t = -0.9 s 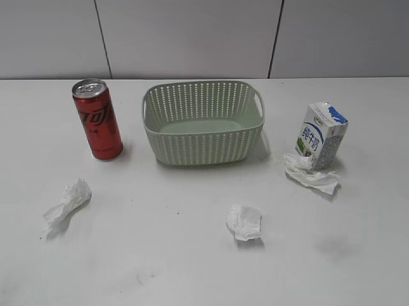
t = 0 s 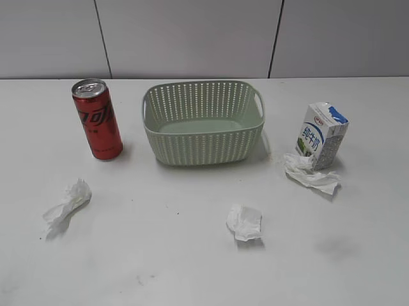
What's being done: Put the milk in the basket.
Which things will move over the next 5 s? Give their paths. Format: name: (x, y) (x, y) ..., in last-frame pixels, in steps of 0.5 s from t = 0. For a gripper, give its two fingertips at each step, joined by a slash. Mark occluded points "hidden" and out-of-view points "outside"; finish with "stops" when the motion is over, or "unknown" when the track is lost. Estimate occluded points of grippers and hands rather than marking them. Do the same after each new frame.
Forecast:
white and blue milk carton: (322, 136) (322, 136) (322, 136) (322, 136) (312, 116) (293, 81) (272, 57) (231, 93) (206, 115) stops
robot's right gripper: outside outside (391, 88)/outside (314, 100)/(350, 91) (306, 145)/(334, 138) (314, 130)/(332, 125) (252, 49)/(271, 44) (201, 105)/(217, 98) (197, 122)/(215, 113) (202, 78)/(231, 63) outside

